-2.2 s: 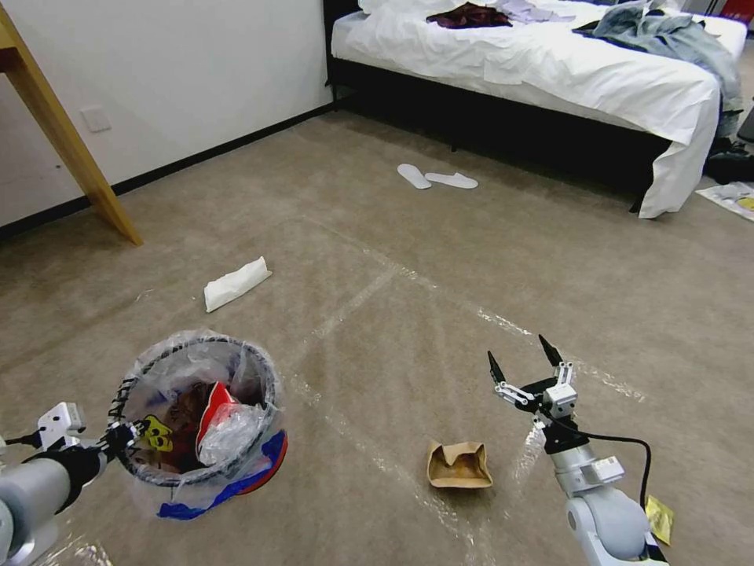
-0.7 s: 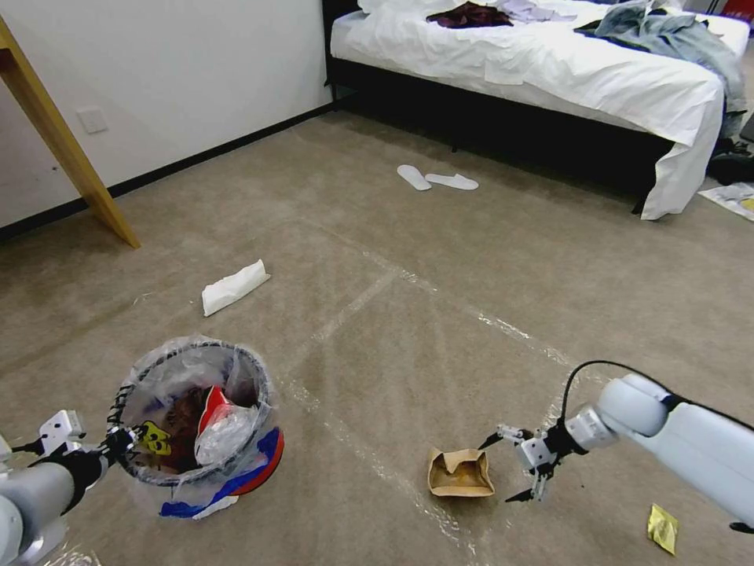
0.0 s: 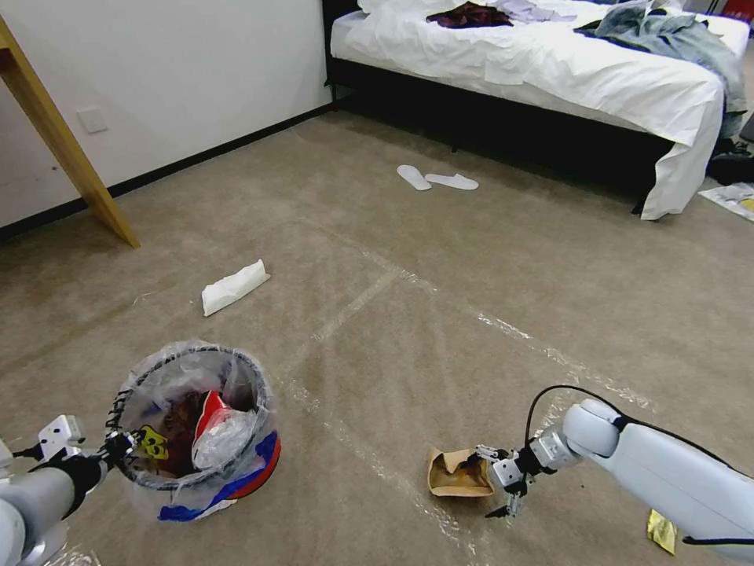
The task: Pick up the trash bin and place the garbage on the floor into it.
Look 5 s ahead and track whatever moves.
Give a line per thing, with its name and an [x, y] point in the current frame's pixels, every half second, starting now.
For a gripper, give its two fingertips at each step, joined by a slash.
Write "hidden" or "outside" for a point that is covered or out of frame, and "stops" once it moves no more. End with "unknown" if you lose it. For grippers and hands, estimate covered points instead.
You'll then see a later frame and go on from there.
trash bin with plastic liner: [196, 430] [197, 430] [198, 428] [196, 425] [196, 423] stops
brown paper bag: [461, 474] [460, 472] [458, 471] [449, 468] [438, 439] [426, 345] [403, 180] [208, 193] [118, 267] [143, 303] [170, 316]
robot's left gripper: [143, 434]/[143, 434] [144, 434]/[145, 434] [145, 434]/[146, 433] [144, 430]/[145, 429] [144, 427]/[144, 426] [145, 422]/[146, 421] stops
robot's right gripper: [464, 465]/[488, 514] [456, 453]/[474, 500] [452, 447]/[468, 492] [440, 454]/[451, 485] [437, 461]/[439, 468] [419, 351]/[419, 351] [396, 182]/[396, 182] [211, 197]/[211, 198] [86, 286]/[86, 286] [141, 314]/[141, 315] [173, 328]/[173, 328]

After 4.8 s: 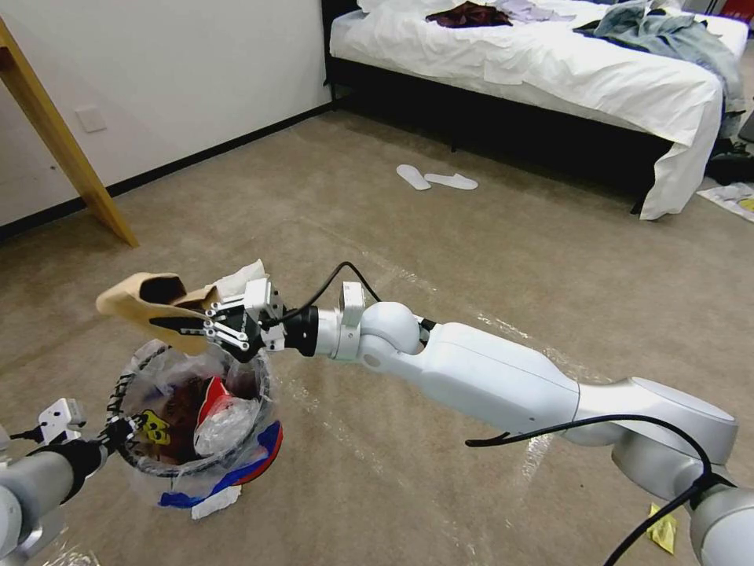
trash bin with plastic liner: [197, 417] [199, 418] [202, 416] [201, 417] [199, 418] [195, 420] [179, 425] [172, 430] [167, 435] [162, 437] [159, 437]
brown paper bag: [165, 310] [177, 343] [188, 429] [187, 430] [185, 429] [181, 432] [166, 438] [159, 443] [155, 448] [151, 451] [148, 451]
robot's left gripper: [145, 419]/[145, 418] [147, 419]/[148, 418] [149, 420]/[150, 419] [151, 417]/[152, 417] [147, 418]/[148, 417] [144, 421]/[145, 420] [131, 428]/[132, 427] [112, 433]/[113, 432] [107, 440]/[108, 439] stops
robot's right gripper: [165, 323]/[165, 323] [171, 335]/[169, 343] [158, 350]/[157, 354] [178, 309]/[163, 350] [269, 182]/[235, 230] [438, 192]/[399, 216] [526, 240]/[478, 254] [540, 294]/[491, 305] [531, 306]/[482, 318] [525, 313]/[476, 326] [517, 318]/[469, 333]

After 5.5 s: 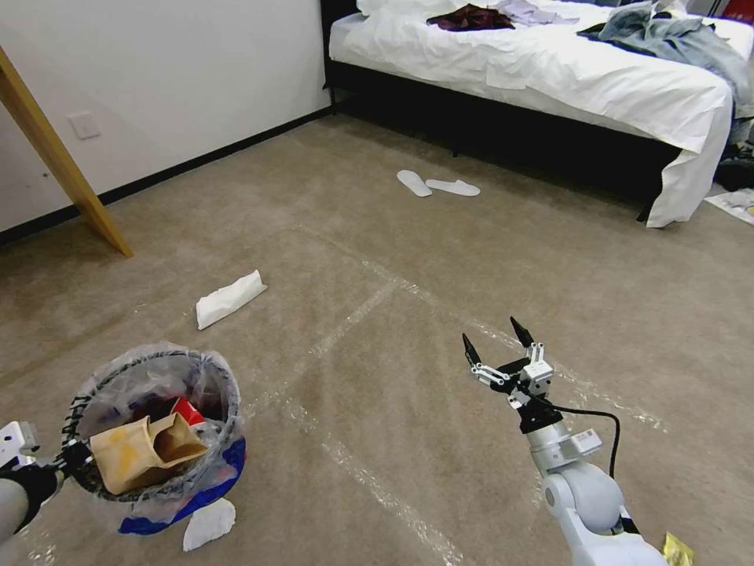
robot's right gripper: [514, 320]/[466, 337] [513, 319]/[466, 336] [510, 318]/[463, 335] [506, 318]/[459, 335] [503, 315]/[458, 333] [503, 315]/[457, 333] [507, 314]/[461, 331] [506, 313]/[461, 330] [503, 313]/[457, 330] [498, 311]/[453, 329] [495, 310]/[451, 328]

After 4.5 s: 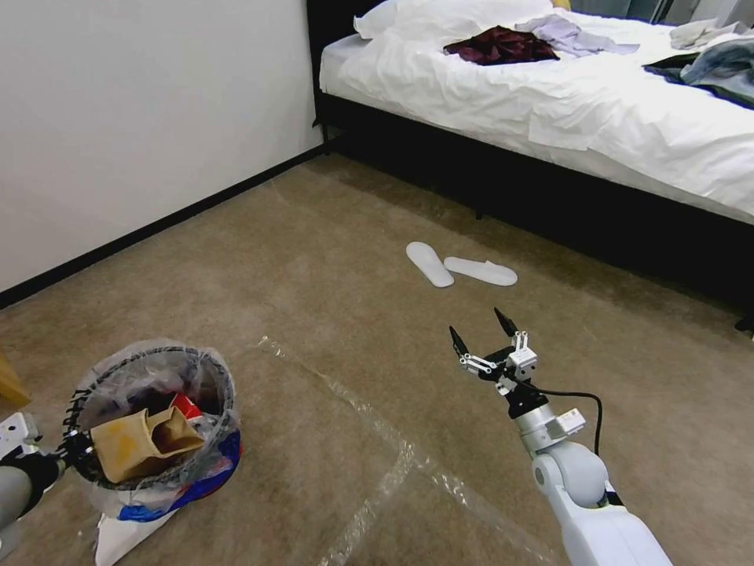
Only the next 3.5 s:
robot's right gripper: [498, 311]/[453, 329] [495, 310]/[451, 328] [496, 309]/[452, 326] [499, 311]/[454, 326] [507, 307]/[462, 323] [514, 304]/[468, 319] [513, 307]/[467, 322] [510, 313]/[465, 329]

